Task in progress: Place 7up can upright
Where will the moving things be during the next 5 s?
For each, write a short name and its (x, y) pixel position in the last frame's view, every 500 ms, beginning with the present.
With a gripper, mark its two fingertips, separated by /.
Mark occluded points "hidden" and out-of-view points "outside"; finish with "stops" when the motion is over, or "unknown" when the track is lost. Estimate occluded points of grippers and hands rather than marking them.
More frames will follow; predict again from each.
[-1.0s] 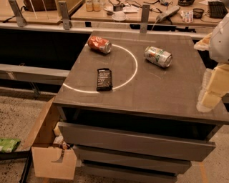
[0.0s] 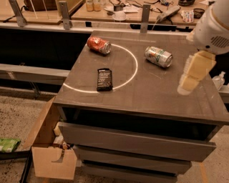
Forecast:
silver and green 7up can: (158, 57) (158, 57) (158, 57) (158, 57) (158, 57) (157, 56) (154, 53) (153, 37) (152, 31) (149, 40) (149, 51)
robot gripper with yellow fingers: (183, 92)/(187, 38) (162, 73)/(176, 31) (147, 60)/(161, 29) (144, 61)/(156, 35) (146, 63)/(157, 44) (148, 64)/(157, 48) (147, 59)/(153, 47) (145, 43)/(151, 30) (143, 37)/(149, 23) (141, 45)/(147, 31) (143, 56)/(148, 42)

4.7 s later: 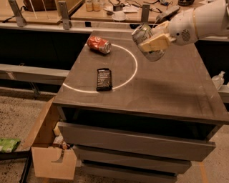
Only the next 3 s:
silver and green 7up can: (148, 43) (150, 55) (150, 61) (149, 64) (148, 68) (150, 68) (152, 70)
robot gripper with yellow fingers: (140, 48)/(147, 33) (144, 60)/(149, 46) (145, 66)/(150, 53) (145, 69)/(150, 57) (144, 72)/(149, 60) (146, 76)/(151, 60) (151, 85)/(155, 55)

